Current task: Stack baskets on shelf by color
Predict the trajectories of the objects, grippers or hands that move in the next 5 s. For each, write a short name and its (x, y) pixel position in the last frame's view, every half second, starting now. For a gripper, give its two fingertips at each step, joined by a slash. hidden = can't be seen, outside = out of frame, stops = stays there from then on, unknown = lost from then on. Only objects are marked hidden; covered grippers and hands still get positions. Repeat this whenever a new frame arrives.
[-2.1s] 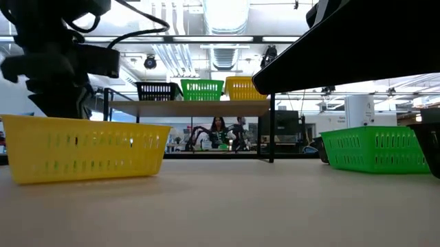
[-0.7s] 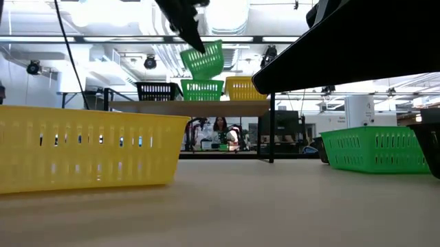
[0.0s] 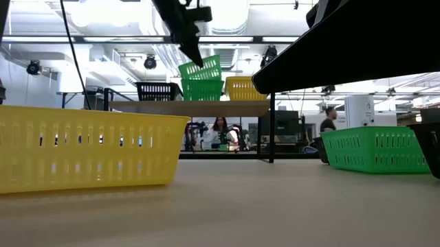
green plastic basket: (201, 73) (199, 88) stops
black plastic basket: (432, 149) (432, 149) (432, 149) (432, 149) (432, 149) (432, 149) (433, 148) (431, 133) (422, 95) (326, 96) (259, 127)
robot's left gripper: (200, 65)/(200, 66) (197, 59)/(199, 60) (186, 37)/(186, 36) (144, 52)/(139, 48) (133, 64)/(126, 59) (137, 80)/(131, 78) (142, 77)/(136, 74) (142, 77)/(136, 74) (148, 61)/(141, 57) outside (229, 47)/(219, 41)
robot's right gripper: (249, 118)/(248, 116) (250, 116)/(249, 114) (323, 40)/(323, 41) outside outside outside outside outside outside (366, 167)/(356, 162) (300, 161)/(285, 148)

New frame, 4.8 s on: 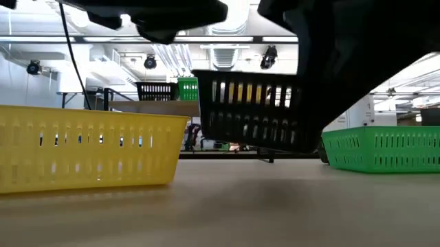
black plastic basket: (258, 111) (260, 151) (261, 151) (257, 151) (253, 151) (238, 109) (200, 54) (162, 34) (162, 71) (160, 76) (157, 86)
robot's left gripper: (224, 14)/(214, 1) (233, 47)/(214, 31) (271, 123)/(271, 125) (285, 93)/(287, 93) (257, 125)/(263, 131) (257, 110)/(257, 110) (192, 8)/(192, 8) (158, 7)/(158, 7) (162, 59)/(162, 59) (161, 64)/(161, 65) (159, 58)/(159, 59)
robot's right gripper: (300, 154)/(293, 149) (338, 139)/(318, 123) outside outside outside outside outside outside outside outside outside

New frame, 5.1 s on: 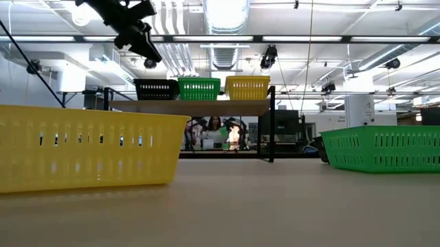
yellow plastic basket: (82, 149) (82, 149) (82, 149) (82, 149) (82, 149) (82, 149) (112, 140) (235, 24) (244, 40) (241, 61) (240, 71)
robot's left gripper: (160, 58)/(159, 59) (158, 48)/(157, 49) (130, 45)/(127, 45) (34, 87)/(30, 87) outside outside (45, 121)/(41, 122) outside (243, 25)/(243, 25) (240, 50)/(240, 50) (240, 61)/(240, 61)
robot's right gripper: outside outside outside (365, 150)/(366, 144) (335, 131)/(334, 122) (403, 129)/(398, 122) (416, 133)/(410, 127) (416, 133)/(411, 128) (416, 133)/(411, 129) (416, 133)/(410, 129) (410, 129)/(405, 125)

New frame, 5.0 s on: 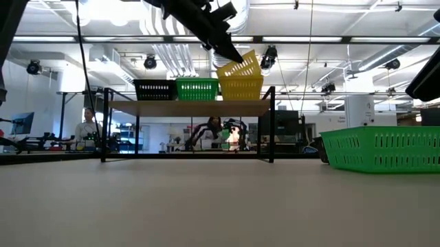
yellow plastic basket: (240, 71) (241, 73) (241, 74) (242, 75) (242, 75) (242, 75) (239, 73) (239, 82) (239, 84) stops
robot's left gripper: (240, 61)/(240, 61) (234, 46)/(236, 46) (241, 62)/(243, 63) (236, 62)/(236, 62) (236, 65)/(238, 66) (236, 67)/(236, 67) (233, 59)/(233, 59) (233, 65)/(233, 66) (225, 62)/(226, 64) (235, 68)/(236, 69) (217, 44)/(216, 44)
robot's right gripper: (410, 129)/(405, 125) (410, 128)/(406, 125) (406, 125)/(402, 122) (411, 125)/(406, 123) (411, 125)/(406, 123) (411, 125)/(406, 123) (411, 125)/(406, 123) (411, 125)/(406, 123) outside/(436, 121) outside (424, 109)/(424, 109)

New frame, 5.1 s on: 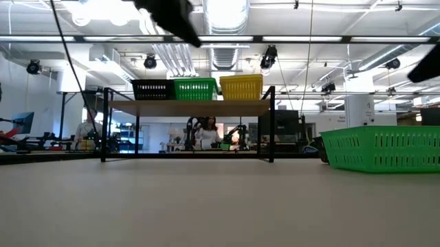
black plastic basket: (338, 150) (338, 150) (339, 150) (320, 142) (271, 123) (199, 138) (168, 136) (158, 134) (147, 101) (140, 49) (151, 53)
robot's left gripper: (202, 46)/(201, 47) (125, 75)/(121, 74) (108, 73)/(103, 73) (106, 73)/(101, 72) (117, 44)/(113, 43) (151, 51)/(138, 51) (150, 130)/(140, 140) (139, 137)/(138, 137) (113, 126)/(113, 126) (133, 33)/(133, 33) (138, 71)/(138, 71)
robot's right gripper: (409, 105)/(411, 104) (346, 107)/(355, 104) (309, 127)/(323, 125) (330, 156)/(338, 153) (268, 113)/(268, 113) (187, 138)/(187, 138) (159, 134)/(159, 134) (144, 111)/(150, 106) (183, 68)/(196, 58) (210, 63)/(219, 55) (207, 62)/(217, 55)

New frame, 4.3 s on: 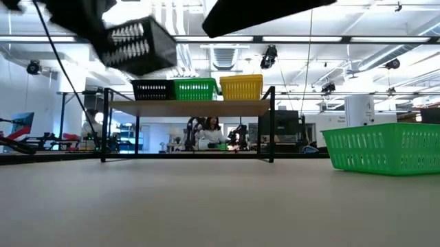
black plastic basket: (136, 47) (146, 52) (157, 56) (156, 76) (153, 85) (152, 84) (151, 83) (151, 80) stops
robot's left gripper: (116, 53)/(116, 53) (140, 57)/(140, 57) (141, 74)/(141, 74) (152, 77)/(152, 77) (140, 87)/(140, 87) (135, 82)/(135, 82) (141, 74)/(138, 76) (140, 62)/(138, 62) (147, 69)/(146, 69) (146, 72)/(146, 74) (148, 66)/(147, 67)
robot's right gripper: (209, 64)/(220, 55) (207, 62)/(217, 55) (207, 62)/(217, 56) (208, 64)/(217, 58) (208, 64)/(217, 58) (208, 65)/(216, 59) (208, 66)/(215, 61) (237, 82)/(243, 77) (258, 81)/(262, 76) stops

